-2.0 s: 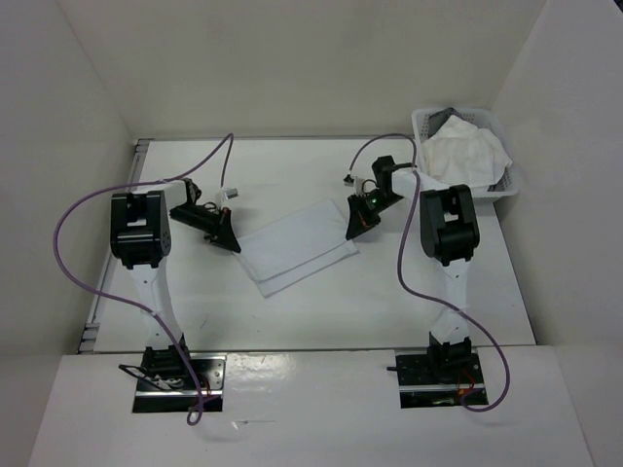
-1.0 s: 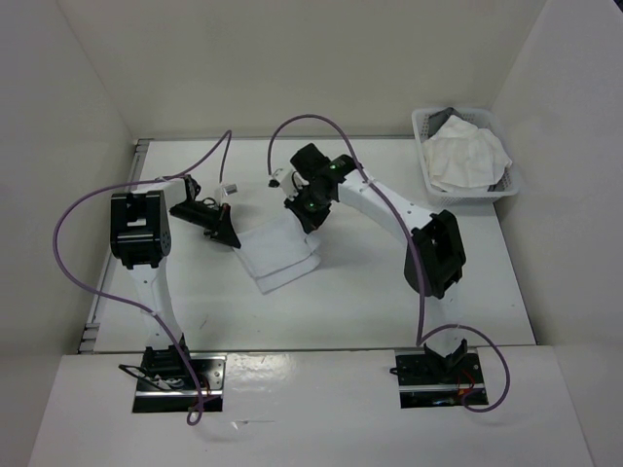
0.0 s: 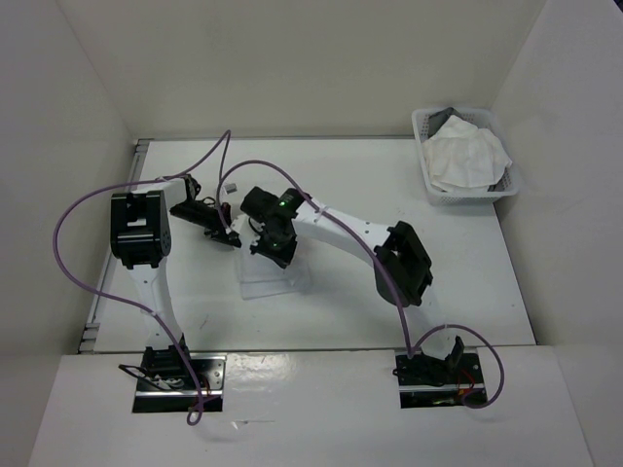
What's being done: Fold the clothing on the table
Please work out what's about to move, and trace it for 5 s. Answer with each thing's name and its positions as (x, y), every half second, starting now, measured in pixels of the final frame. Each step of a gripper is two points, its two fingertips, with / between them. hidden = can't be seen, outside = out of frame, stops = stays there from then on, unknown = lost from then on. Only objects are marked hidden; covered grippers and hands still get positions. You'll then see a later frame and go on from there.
robot's right gripper: (283, 265)/(283, 265) (270, 267)/(270, 267) (268, 279)/(268, 279) (262, 284)/(262, 284) (265, 267)/(265, 267) (264, 268)/(266, 263) (248, 295)/(250, 280) (264, 255)/(273, 226) (280, 234)/(294, 209) (269, 221)/(283, 200) (269, 231)/(281, 212)

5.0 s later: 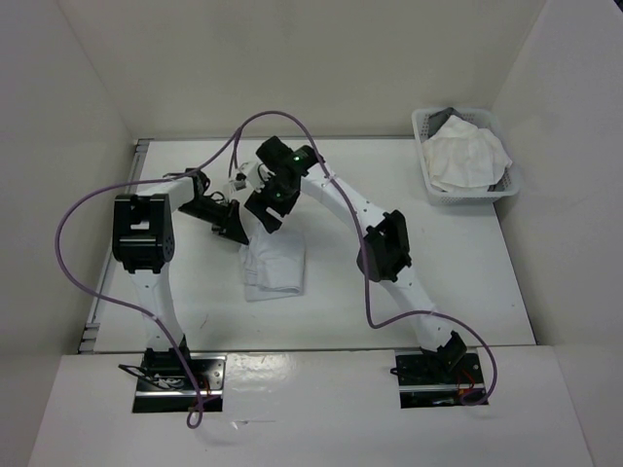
robot's right gripper: (269, 232)/(281, 213) (264, 235)/(274, 215) (268, 232)/(277, 215) (265, 236)/(272, 222) (266, 234)/(266, 234) (254, 250)/(254, 250) (258, 240)/(266, 225) (242, 282)/(247, 265) (242, 267)/(247, 252) (246, 273)/(251, 258) (248, 274)/(252, 261)

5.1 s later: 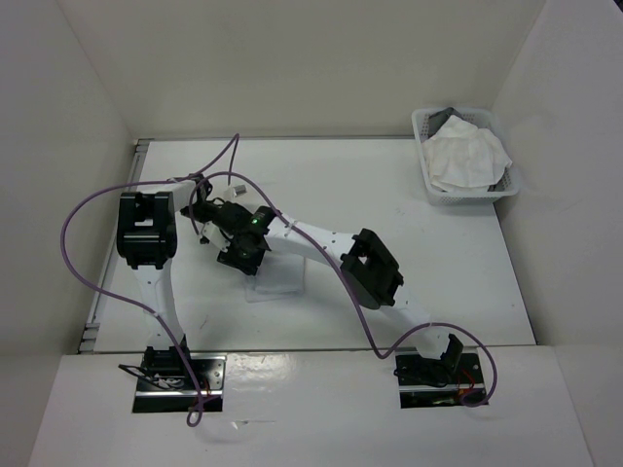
robot's right gripper: (248, 274)/(252, 262) (247, 273)/(252, 262) (248, 277)/(251, 270) (250, 273)/(250, 273) (248, 272)/(248, 272) (241, 290)/(241, 290) (242, 297)/(246, 278) (236, 222)/(244, 205) (250, 238)/(257, 222) (249, 247)/(255, 231) (252, 252)/(255, 245)

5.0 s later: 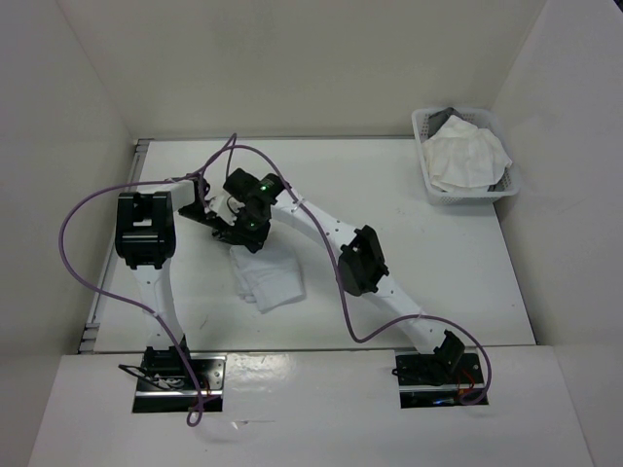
white garment: (268, 273) (269, 272) (270, 270) (271, 268) (272, 268) (272, 268) (271, 267) (272, 267) (284, 271) (291, 268) (291, 268)
robot's left gripper: (249, 246)/(249, 246) (249, 246)/(249, 246) (249, 246)/(249, 246) (246, 246)/(249, 245) (192, 225)/(208, 222) (251, 235)/(257, 237) (261, 256)/(266, 253) (254, 262)/(259, 254) (277, 263)/(281, 260) (267, 225)/(272, 232) (150, 235)/(177, 233)
robot's right gripper: (252, 252)/(255, 245) (258, 248)/(258, 248) (264, 242)/(264, 242) (263, 243)/(271, 227) (291, 209)/(305, 187) (359, 228)/(378, 210) (358, 230)/(376, 212) (356, 232)/(374, 215) (358, 237)/(377, 219) (368, 229)/(388, 212) (458, 217)/(495, 219)

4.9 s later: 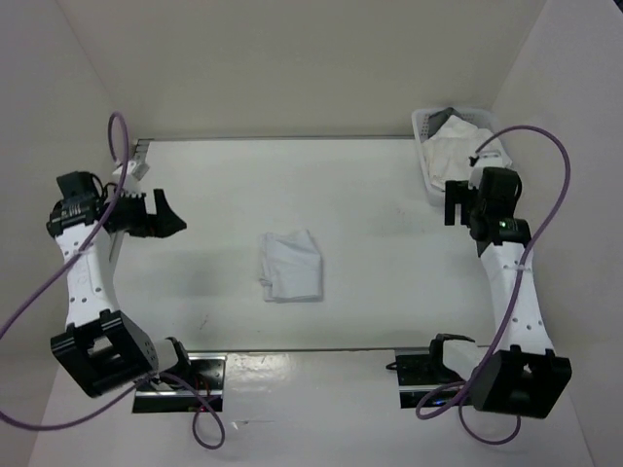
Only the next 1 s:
robot's left gripper: (161, 221)/(186, 223) (111, 246)/(140, 236) (112, 243)/(141, 234)
robot's right gripper: (454, 210)/(491, 210) (468, 222)/(505, 228) (467, 219)/(504, 225)

